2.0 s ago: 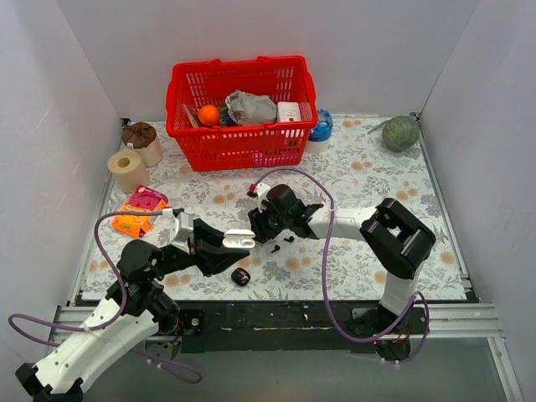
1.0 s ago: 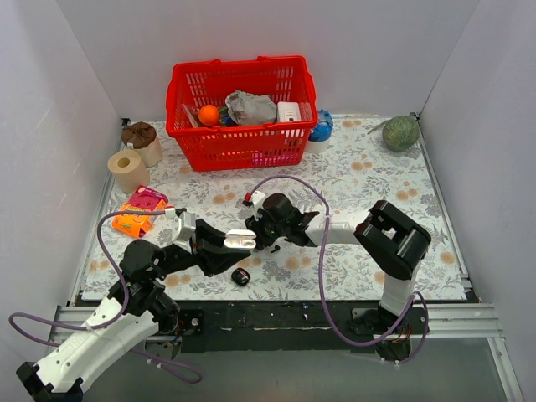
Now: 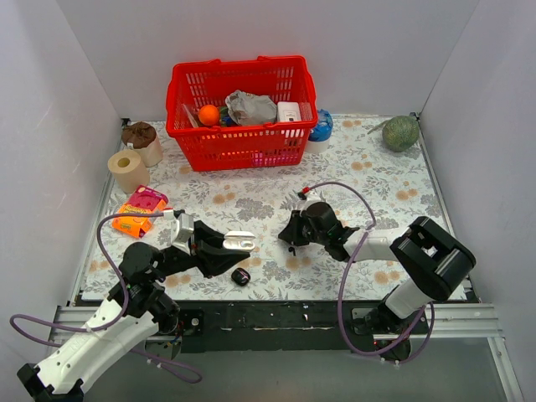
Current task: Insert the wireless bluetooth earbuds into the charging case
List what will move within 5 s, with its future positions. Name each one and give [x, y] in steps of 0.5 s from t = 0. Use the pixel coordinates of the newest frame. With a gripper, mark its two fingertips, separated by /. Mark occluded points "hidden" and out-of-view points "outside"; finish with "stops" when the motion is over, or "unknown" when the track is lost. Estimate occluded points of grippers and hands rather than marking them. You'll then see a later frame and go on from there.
robot's right gripper: [280, 235]/[282, 235] [285, 225]/[288, 226] [289, 224]/[300, 227] [295, 218]/[300, 217] [288, 220]/[295, 217] [289, 221]/[296, 218] [288, 224]/[295, 221] [287, 225]/[293, 223] [288, 226]/[290, 225] [289, 228]/[290, 227] [297, 226]/[297, 226]

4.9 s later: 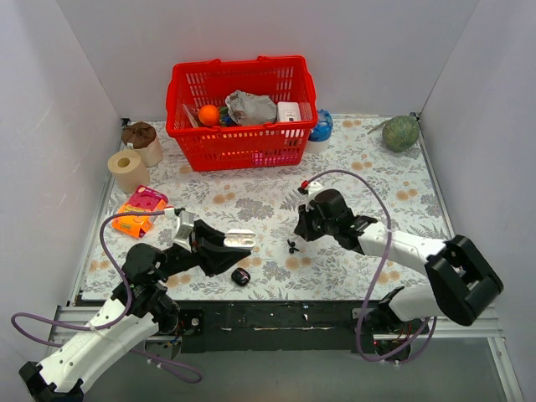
white charging case: [240, 239] [248, 227] [271, 226] [278, 227] [279, 230] [279, 230] [279, 228] [279, 227] [280, 224] [279, 218] [276, 216]
white earbud: [296, 236] [301, 214] [298, 229] [286, 230] [277, 226] [274, 224] [274, 223] [276, 223] [276, 222] [275, 220] [274, 218]
robot's left gripper: [248, 241]/[250, 250] [256, 231]/[259, 238] [279, 228]/[281, 236] [286, 236]/[285, 243] [288, 237]/[288, 245] [287, 235]/[287, 243] [287, 232]/[287, 240] [287, 230]/[287, 238] [287, 230]/[288, 238] [286, 225]/[288, 232] [284, 223]/[285, 231]
robot's right gripper: [296, 230]/[296, 230] [305, 211]/[305, 211] [304, 227]/[304, 227] [288, 230]/[288, 230] [278, 224]/[278, 224] [275, 220]/[275, 220] [277, 221]/[277, 221] [280, 220]/[280, 220] [279, 222]/[279, 222] [275, 231]/[275, 231] [276, 224]/[282, 216]

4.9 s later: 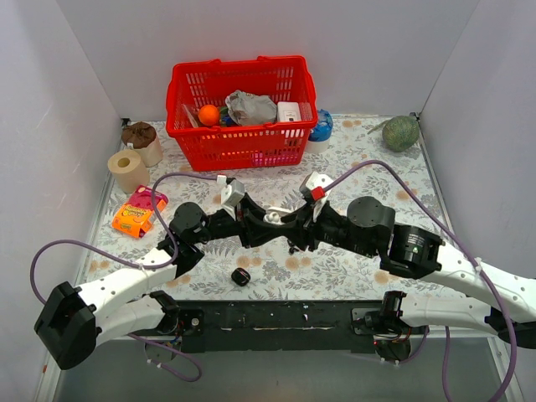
robot's right gripper: [275, 227]/[281, 219] [273, 223]/[279, 215] [271, 223]/[277, 215] [268, 223]/[275, 215] [268, 224]/[276, 216] [277, 215]/[282, 210] [275, 222]/[281, 214] [271, 228]/[277, 221] [274, 224]/[281, 217] [272, 219]/[277, 214] [272, 216]/[272, 216]

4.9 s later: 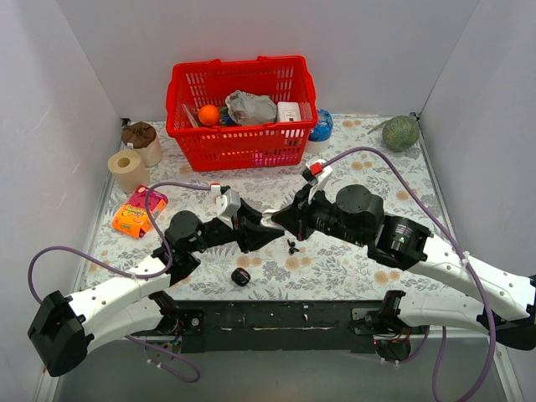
white charging case: [274, 219] [274, 219] [274, 219] [274, 220] [275, 222] [276, 220] [276, 220] [275, 226] hidden hidden [254, 204]
robot's left gripper: [282, 224]/[284, 233] [283, 225]/[285, 233] [283, 225]/[285, 233] [283, 225]/[285, 234] [284, 227]/[286, 235] [285, 224]/[287, 232] [285, 224]/[286, 233] [284, 227]/[286, 236] [282, 210]/[286, 216] [264, 221]/[270, 219] [248, 213]/[261, 208]
robot's right gripper: [272, 216]/[272, 216] [274, 216]/[274, 216] [271, 219]/[275, 215] [271, 218]/[271, 218] [273, 221]/[273, 221] [277, 223]/[277, 223] [292, 203]/[297, 198] [275, 210]/[278, 207] [296, 208]/[302, 204] [309, 231]/[313, 229] [306, 240]/[311, 237]

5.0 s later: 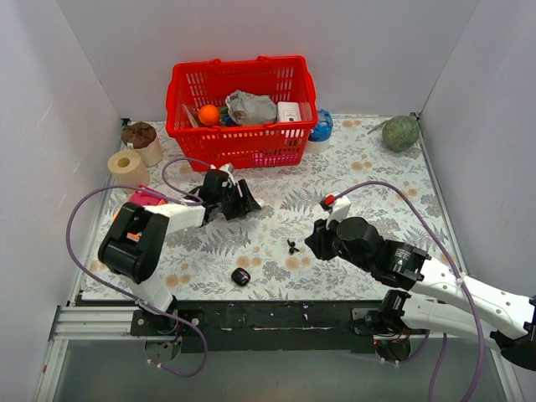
black charging case: [240, 276] [240, 276] [240, 276] [240, 276] [240, 276] [241, 278] [244, 276] [251, 269] [255, 266] hidden hidden
robot's left gripper: [246, 213]/[259, 207] [216, 219]/[235, 208] [239, 270]/[270, 268] [227, 260]/[259, 261] [230, 267]/[259, 272] [233, 271]/[258, 276] [234, 273]/[252, 276] [243, 266]/[261, 268] [243, 258]/[269, 261] [242, 261]/[265, 269] [248, 263]/[265, 270]
robot's right gripper: [306, 240]/[311, 237] [308, 248]/[313, 245] [300, 257]/[305, 255] [305, 259]/[309, 256] [305, 255]/[310, 252] [307, 256]/[311, 253] [309, 258]/[313, 255] [310, 258]/[314, 254] [313, 258]/[318, 255] stops

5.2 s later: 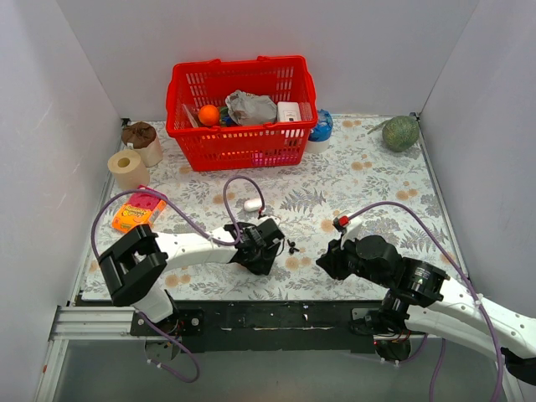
black charging case: hidden [262, 258] [272, 249] [273, 244] [273, 243] [273, 243] [274, 242] [273, 241] [272, 239] hidden hidden
robot's left gripper: [248, 262]/[265, 269] [260, 251]/[274, 262] [272, 238]/[285, 255] [272, 232]/[285, 250] [271, 232]/[284, 250] [270, 230]/[283, 248] [271, 231]/[285, 249] [269, 230]/[283, 248] [268, 228]/[282, 245] [268, 248]/[286, 251] [246, 253]/[263, 249]
robot's right gripper: [316, 261]/[321, 258] [298, 249]/[314, 237] [275, 236]/[292, 223] [272, 239]/[287, 227] [276, 236]/[291, 225] [279, 238]/[296, 226] [272, 242]/[286, 230] [277, 238]/[292, 228] [283, 237]/[298, 226] [306, 226]/[323, 217] [310, 233]/[327, 225]

